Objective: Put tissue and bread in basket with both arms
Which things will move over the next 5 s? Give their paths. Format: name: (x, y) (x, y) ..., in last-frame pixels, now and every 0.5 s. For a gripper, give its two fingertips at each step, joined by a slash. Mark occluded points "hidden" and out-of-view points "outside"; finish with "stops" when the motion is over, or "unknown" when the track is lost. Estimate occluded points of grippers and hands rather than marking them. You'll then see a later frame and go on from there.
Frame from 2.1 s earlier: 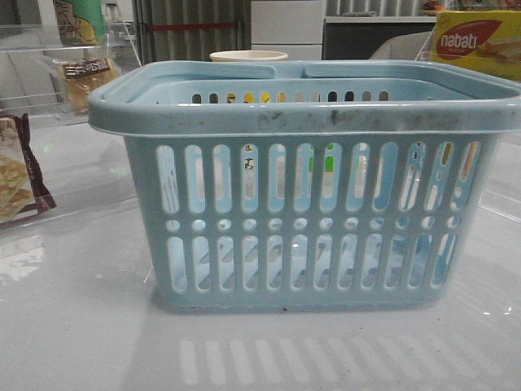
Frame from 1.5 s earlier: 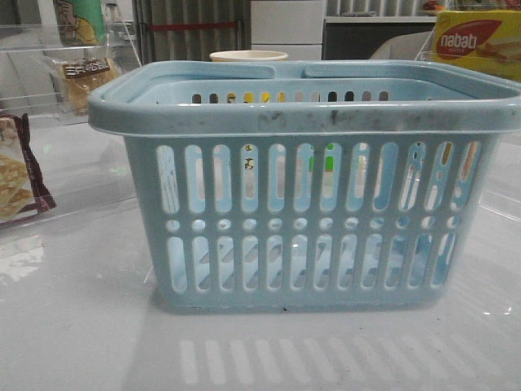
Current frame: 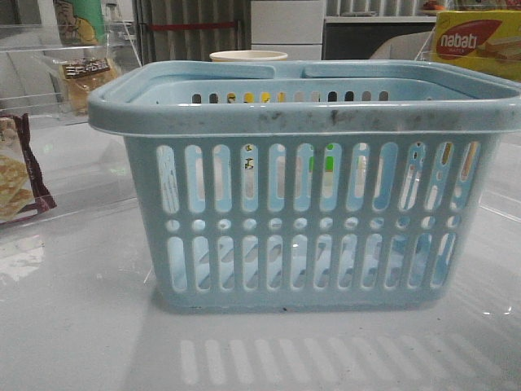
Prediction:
black tissue pack: hidden hidden hidden hidden hidden hidden hidden hidden (355, 78) (383, 235) (387, 256)

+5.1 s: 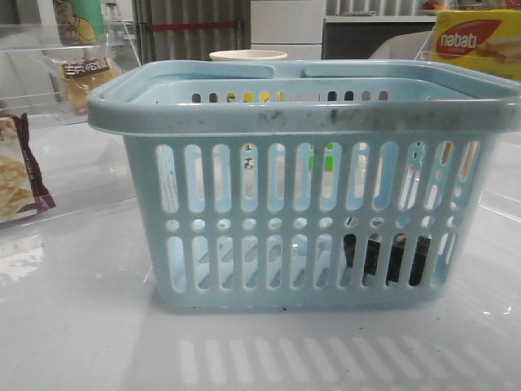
bread in clear wrapper: (86, 81) (86, 81) (86, 81) (86, 81) (86, 81) (89, 80) (87, 72) (102, 35) (172, 8) (247, 63) (258, 164)
left gripper: outside outside outside (7, 40)/(84, 57) (15, 68)/(80, 74) (68, 77)/(99, 82) (83, 72)/(101, 56) (76, 55)/(98, 34) outside outside (239, 79)/(268, 87)

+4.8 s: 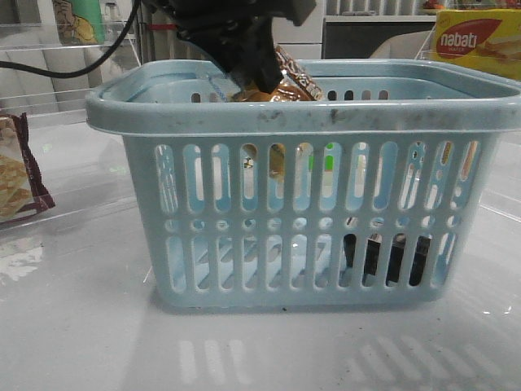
bread in clear wrapper: (269, 114) (247, 220) stops
left gripper: (248, 87)/(269, 91) (229, 70)/(267, 83) outside outside outside outside outside outside outside outside outside

